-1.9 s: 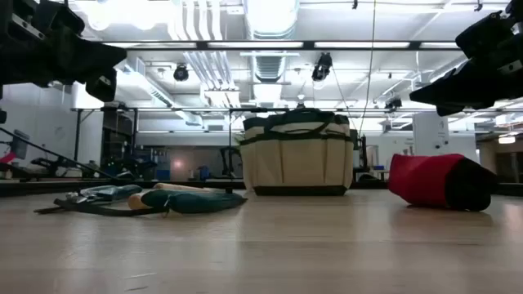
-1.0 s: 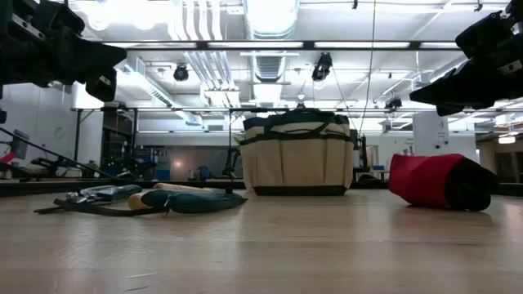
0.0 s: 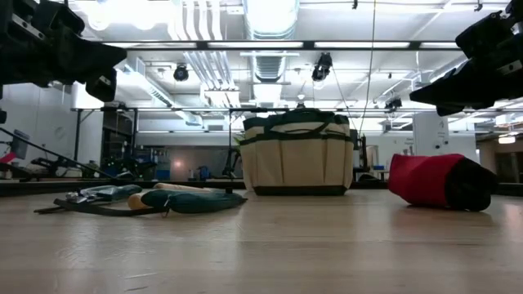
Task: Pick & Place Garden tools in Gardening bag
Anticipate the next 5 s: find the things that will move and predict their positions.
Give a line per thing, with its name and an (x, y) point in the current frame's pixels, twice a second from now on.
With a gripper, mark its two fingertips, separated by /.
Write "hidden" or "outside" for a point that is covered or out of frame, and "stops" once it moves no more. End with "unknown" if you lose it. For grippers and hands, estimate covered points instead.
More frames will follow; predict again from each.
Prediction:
beige and green gardening bag: (297, 153) (297, 153) (297, 153) (297, 153) (297, 153) (297, 153) (298, 153) (299, 153) (300, 153) (306, 154) (308, 154)
robot's right gripper: (411, 98)/(411, 98) (411, 98)/(411, 98) (402, 22)/(402, 22) (344, 67)/(344, 67) (313, 87)/(313, 84) (307, 115)/(307, 110) (311, 107)/(312, 102) (308, 102)/(309, 98) (313, 110)/(315, 107) (320, 120)/(323, 119) (313, 110)/(318, 111)

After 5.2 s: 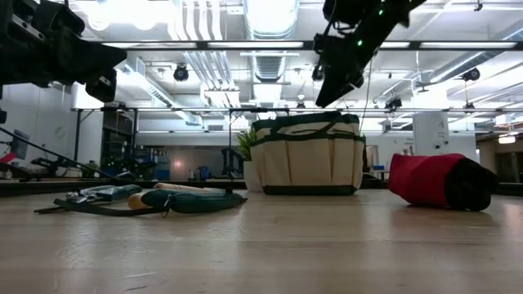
red and black rolled gloves: (441, 182) (441, 182) (441, 182) (441, 185) (427, 173) (367, 115) (321, 79) (313, 85) (314, 102) (312, 116) (307, 120)
robot's right gripper: (318, 104)/(322, 106) (378, 92)/(378, 102) (425, 138)/(425, 146) (432, 182)/(430, 184) (414, 161)/(411, 164) (359, 103)/(357, 105) (315, 58)/(315, 57) (308, 70)/(307, 68) (314, 91)/(313, 89) (317, 109)/(315, 108) (313, 116)/(310, 111)

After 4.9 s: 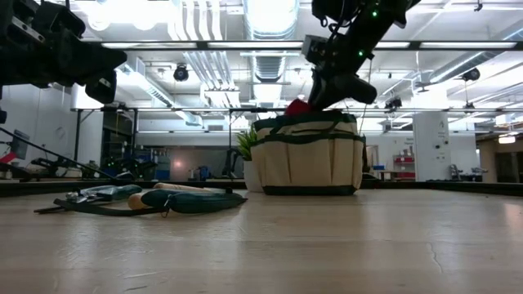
robot's left gripper: (123, 64)/(123, 64) (123, 65)/(123, 64) (123, 64)/(123, 64) (123, 64)/(123, 64) (123, 64)/(123, 64) (124, 65)/(123, 65) (124, 73)/(123, 73) (124, 74)/(123, 74) (124, 75)/(123, 75) (138, 59)/(138, 58) (134, 53)/(134, 52)
robot's right gripper: (311, 113)/(309, 110) (306, 104)/(302, 96) (287, 70)/(283, 66) (279, 49)/(272, 51) (248, 72)/(242, 75) (270, 30)/(261, 40) outside outside (406, 7)/(406, 7) (403, 11)/(403, 11) (395, 11)/(395, 11)

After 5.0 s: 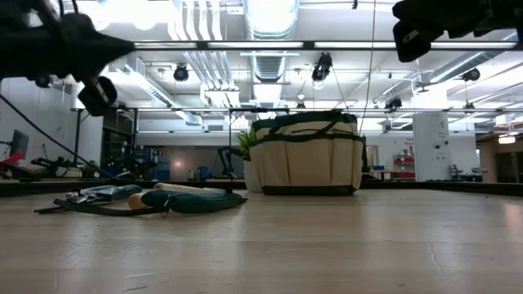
green pruning shears with strap: (193, 201) (193, 201) (193, 201) (193, 201) (193, 201) (193, 201) (208, 192) (232, 176) (257, 160) (281, 145) (286, 140)
robot's left gripper: (134, 53)/(134, 52) (115, 73)/(114, 71) (116, 128)/(102, 121) (79, 195)/(60, 195) (84, 201)/(67, 203) (85, 210)/(67, 215) (87, 221)/(79, 223) (134, 160)/(133, 160) (226, 48)/(226, 48) (258, 25)/(258, 24) (266, 3)/(266, 3)
robot's right gripper: (395, 11)/(395, 11) (388, 29)/(388, 29) (387, 32)/(387, 32) (387, 34)/(387, 34) (386, 36)/(386, 36) (385, 33)/(385, 33) (385, 33)/(384, 33) (390, 25)/(390, 25) (382, 18)/(382, 18) (338, 14)/(337, 16) (298, 14)/(288, 30)

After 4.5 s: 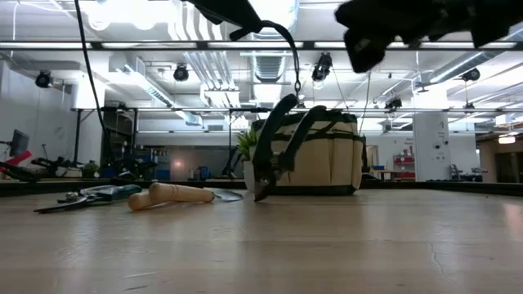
green pruning shears with strap: (281, 145) (286, 140) (291, 135) (292, 134) (345, 104) (368, 76) (373, 77) (376, 85) (379, 93) (358, 104) (352, 106)
robot's left gripper: (258, 25)/(258, 24) (266, 3)/(266, 3) outside outside outside outside outside stops
robot's right gripper: (338, 14)/(337, 16) (298, 14)/(288, 30) (292, 20)/(285, 31) (291, 29)/(291, 29) (321, 6)/(320, 6) outside outside (372, 19)/(372, 19) (367, 41)/(367, 41) (350, 52)/(350, 52) (340, 56)/(340, 56)

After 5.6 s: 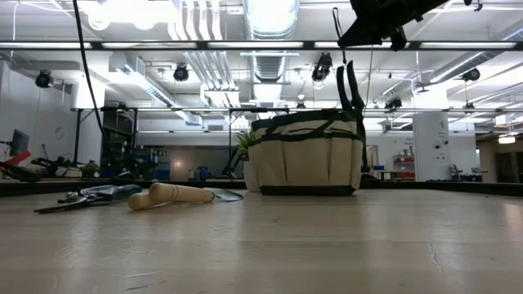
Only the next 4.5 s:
green pruning shears with strap: (351, 98) (346, 93) (351, 104) (361, 109) (363, 108) (357, 119) (355, 136) stops
robot's right gripper: (339, 44)/(339, 45) (335, 39)/(336, 40) (342, 52)/(342, 52) (359, 56)/(359, 56) (367, 55)/(367, 55) (357, 73)/(357, 73) (346, 85)/(346, 85) (344, 94)/(345, 94) (337, 73)/(340, 75) (331, 61)/(335, 65)

